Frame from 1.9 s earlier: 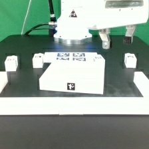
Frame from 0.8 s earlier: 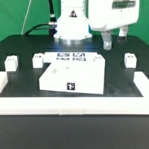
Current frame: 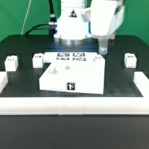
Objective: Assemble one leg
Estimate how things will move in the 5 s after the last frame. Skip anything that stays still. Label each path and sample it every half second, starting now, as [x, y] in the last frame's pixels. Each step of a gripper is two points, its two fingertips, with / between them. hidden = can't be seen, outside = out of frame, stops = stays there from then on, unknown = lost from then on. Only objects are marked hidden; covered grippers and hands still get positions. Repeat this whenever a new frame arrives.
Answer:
white square tabletop: [74, 77] [74, 77] [74, 77] [74, 77] [74, 77] [75, 78] [75, 78] [92, 82] [107, 85] [111, 85] [111, 85]
gripper: [103, 53]/[108, 47] [88, 58]/[88, 50] [87, 60]/[87, 53] [83, 70]/[84, 62] [82, 72]/[83, 64] [83, 68]/[83, 68] [83, 68]/[83, 68] [90, 72]/[90, 71] [106, 77]/[105, 76] [110, 77]/[110, 76] [110, 78]/[109, 75]

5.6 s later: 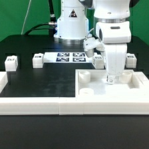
gripper: [111, 82]/[107, 72] [111, 73]/[109, 64] [110, 61]/[109, 54] [102, 60]/[114, 54] [111, 56]/[131, 53] [118, 54]/[140, 53] [119, 54]/[141, 53] [118, 54]/[139, 54] [119, 52]/[139, 53] [121, 55]/[141, 56] [121, 59]/[140, 59]

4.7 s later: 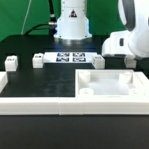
white table leg with tags: [130, 61] [130, 61] [130, 61] [128, 55] [130, 50] [129, 49] [128, 45] [129, 43] [132, 45] [135, 48] [137, 53]
gripper: [121, 57]/[140, 58] [121, 59]/[139, 59] [126, 59]/[135, 59] [125, 55]/[133, 55] [125, 46]/[134, 46] [123, 52]/[132, 51] [121, 40]/[131, 39] [126, 43]/[136, 41] [128, 47]/[138, 45] [128, 47]/[138, 46] [128, 49]/[139, 48]

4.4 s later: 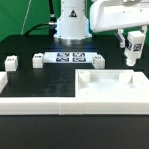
white table leg with tags: [135, 47] [136, 52] [138, 57] [140, 62] [139, 70] [139, 75] [139, 77] stops
gripper: [128, 47]/[138, 45] [128, 49]/[139, 48] [127, 51]/[138, 50] [132, 60]/[144, 58] [132, 69]/[144, 67] [132, 75]/[143, 73] [132, 76]/[143, 74] [126, 77]/outside [126, 75]/outside [128, 66]/outside [127, 69]/outside

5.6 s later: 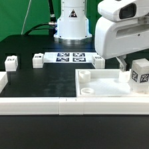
gripper: [128, 70]/outside [133, 69]/outside [131, 73]/outside [137, 71]/[148, 68] [133, 71]/[148, 70] [134, 69]/[147, 71] [137, 68]/[147, 72] [129, 68]/outside [122, 73]/outside [125, 75]/outside [133, 73]/[146, 71]

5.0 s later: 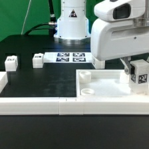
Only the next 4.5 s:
gripper: [133, 73]/[146, 71] [133, 72]/[147, 72] [136, 71]/[148, 73] [142, 70]/outside [136, 68]/outside [130, 70]/outside [127, 73]/outside [134, 73]/[148, 73] [134, 73]/[148, 73] [135, 72]/[146, 76]

